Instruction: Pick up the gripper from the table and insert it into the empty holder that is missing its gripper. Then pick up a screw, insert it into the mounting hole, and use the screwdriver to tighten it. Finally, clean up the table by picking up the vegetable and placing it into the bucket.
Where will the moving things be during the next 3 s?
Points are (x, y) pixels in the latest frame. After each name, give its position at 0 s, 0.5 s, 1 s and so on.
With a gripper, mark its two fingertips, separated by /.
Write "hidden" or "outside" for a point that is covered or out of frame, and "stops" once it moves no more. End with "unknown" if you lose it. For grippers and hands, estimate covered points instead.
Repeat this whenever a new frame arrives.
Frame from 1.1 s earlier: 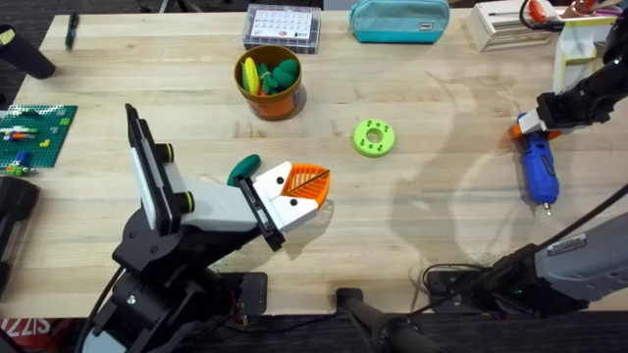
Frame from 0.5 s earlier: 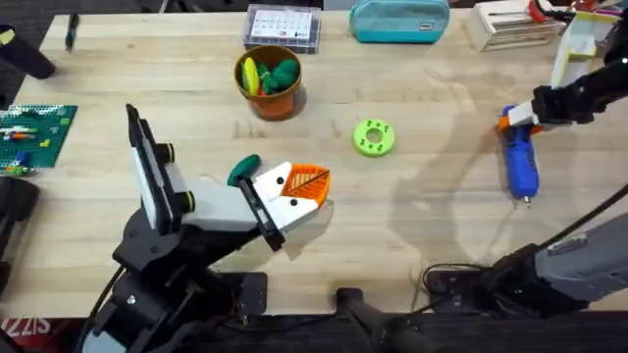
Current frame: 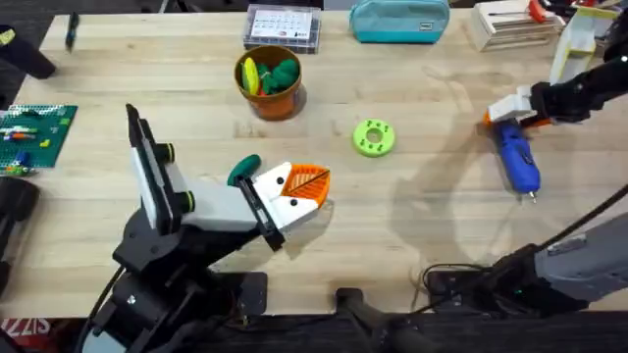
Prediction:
right gripper: (485, 121)/(516, 126) (490, 113)/(529, 120) (497, 105)/(542, 112) (489, 124)/(531, 123) (478, 139)/(518, 134) (476, 137)/(513, 135) (486, 133)/(515, 132)

